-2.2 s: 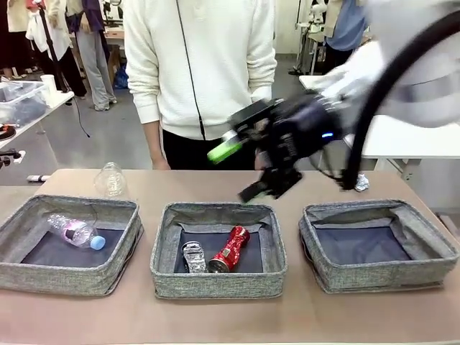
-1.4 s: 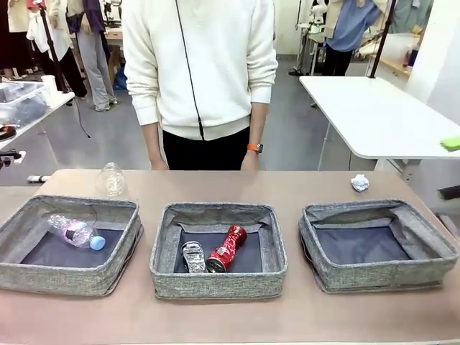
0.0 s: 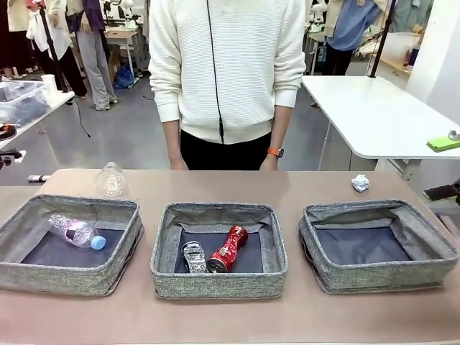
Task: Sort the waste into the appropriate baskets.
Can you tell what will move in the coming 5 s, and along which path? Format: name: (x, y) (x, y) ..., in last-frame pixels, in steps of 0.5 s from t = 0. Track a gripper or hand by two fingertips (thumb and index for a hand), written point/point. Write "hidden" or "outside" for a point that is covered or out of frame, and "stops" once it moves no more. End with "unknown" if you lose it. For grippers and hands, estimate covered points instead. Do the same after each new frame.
hand on the left: (188, 175)/(183, 183) (182, 152)/(180, 158) (155, 141)/(129, 153) (156, 142)/(129, 155) (156, 143)/(130, 156) (157, 144)/(131, 157) stops
robot's left gripper: outside outside outside outside (54, 144)/(30, 164) (69, 141)/(41, 158) (104, 140)/(71, 154) (111, 148)/(81, 159) (115, 173)/(86, 184) (123, 179)/(96, 192) (120, 182)/(98, 192)

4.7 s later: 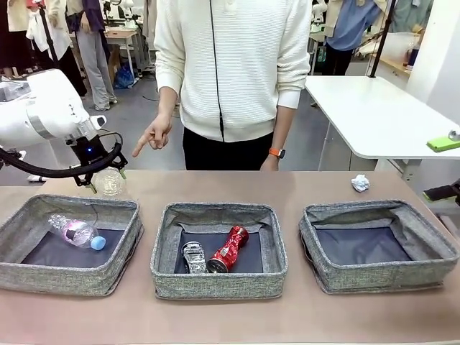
crushed clear plastic bottle: (109, 180) (109, 180) (109, 178) (102, 168) (86, 151) (64, 138) (82, 139) (139, 130) (178, 105) (203, 69) (220, 48)
hand on the left: (159, 143)/(134, 157) (158, 144)/(134, 157) (157, 144)/(133, 157) (157, 146)/(139, 158) (164, 158)/(153, 169) (170, 174)/(164, 183) (165, 174)/(159, 183) (172, 176)/(166, 184) (179, 176)/(173, 184) (186, 175)/(181, 183) (190, 174)/(185, 183)
hand on the right: (260, 176)/(265, 185) (259, 176)/(264, 185) (259, 176)/(264, 185) (255, 176)/(260, 184) (248, 175)/(253, 184) (240, 174)/(246, 183) (241, 174)/(246, 183) (244, 174)/(250, 183) (250, 175)/(255, 183) (257, 175)/(262, 184) (261, 175)/(266, 184)
robot's left gripper: (123, 179)/(96, 192) (118, 182)/(99, 190) (116, 181)/(103, 186) (114, 179)/(102, 185) (93, 146)/(78, 152) (57, 154)/(36, 159) (65, 149)/(45, 154) (131, 136)/(108, 143) (209, 118)/(183, 121) (222, 72)/(196, 77) (234, 61)/(208, 67)

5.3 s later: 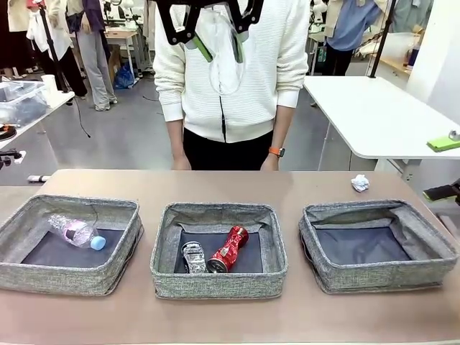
crushed clear plastic bottle: (223, 50) (222, 50) (222, 50) (222, 50) (222, 50) (210, 60) (136, 106) (27, 170) (31, 190) (36, 193) (56, 226)
hand on the left: (190, 174)/(185, 183) (190, 173)/(185, 182) (193, 170)/(187, 177) (152, 144)/(126, 157) (139, 147)/(106, 158) stops
robot's left gripper: (237, 61)/(210, 67) (236, 60)/(209, 66) (236, 60)/(209, 66) (236, 60)/(209, 66) (236, 60)/(209, 66) (236, 62)/(209, 68) (143, 110)/(119, 113) (33, 176)/(6, 185) (42, 195)/(21, 207) (53, 189)/(17, 210) (58, 185)/(18, 209)

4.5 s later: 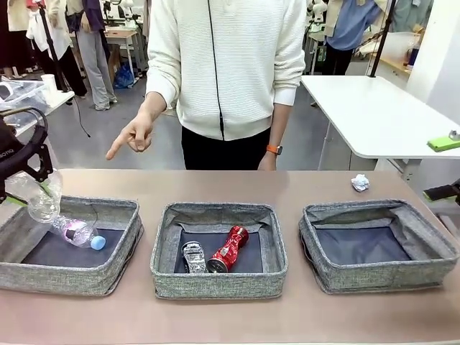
crushed clear plastic bottle: (36, 193) (56, 226) (62, 246) (57, 254) stops
hand on the left: (141, 148)/(108, 158) (139, 148)/(107, 159) (160, 148)/(145, 156) (186, 153)/(190, 158) (174, 173)/(169, 182) (171, 173)/(165, 182) (177, 174)/(171, 183) (187, 174)/(182, 183) (191, 174)/(185, 183) stops
hand on the right: (257, 175)/(263, 183) (257, 175)/(263, 183) (255, 174)/(261, 183) (251, 174)/(256, 182) (241, 173)/(246, 181) (240, 173)/(246, 182) (246, 174)/(252, 183) (256, 175)/(261, 183) (272, 169)/(283, 177) (294, 159)/(314, 167) (316, 149)/(346, 157)
robot's left gripper: (53, 189)/(17, 210) (58, 185)/(18, 209) (60, 182)/(16, 208) (83, 165)/(44, 198) (55, 90)/(44, 145) (15, 100)/(23, 154) (11, 114)/(18, 164) stops

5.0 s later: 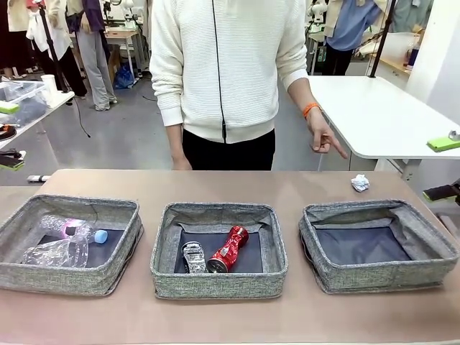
robot's right gripper: (426, 196)/(429, 148) (420, 191)/(401, 162) (441, 157)/(405, 147) (430, 156)/(393, 154) (399, 156)/(371, 155) (394, 158)/(368, 157) (387, 163)/(369, 165) (373, 175)/(356, 177) (366, 178)/(348, 180) (366, 179)/(348, 181) (357, 182)/(354, 183)

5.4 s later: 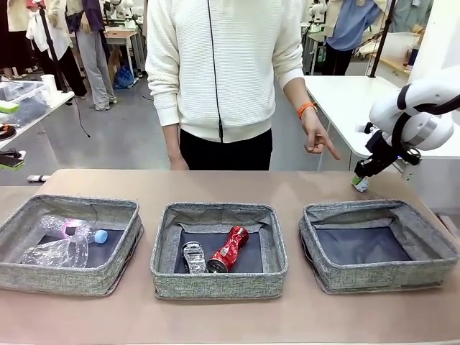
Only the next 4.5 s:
crumpled white paper ball: (360, 183) (361, 183) (372, 169) (383, 155) (385, 143) (348, 129) (285, 127) (273, 123) (244, 111) (233, 81)
hand on the left: (188, 174)/(183, 183) (188, 174)/(183, 183) (182, 174)/(177, 183) (176, 175)/(171, 184) (169, 175)/(164, 184) (169, 175)/(164, 183) (168, 175)/(163, 184) (178, 175)/(172, 184) (199, 175)/(193, 183) (191, 175)/(186, 183)
hand on the right: (310, 150)/(339, 159) (310, 150)/(339, 159) (290, 158)/(310, 166) (270, 166)/(281, 173) (256, 170)/(262, 177) (255, 170)/(261, 175) (258, 170)/(264, 176) (262, 173)/(266, 181) (278, 176)/(282, 185) (268, 177)/(273, 185)
robot's right gripper: (359, 182)/(353, 183) (357, 182)/(356, 182) (359, 178)/(357, 178) (384, 140)/(382, 140) (385, 147)/(383, 147) (348, 127)/(344, 126) (284, 127)/(280, 126) (272, 122)/(268, 122) (243, 110)/(239, 110) (225, 81)/(220, 81)

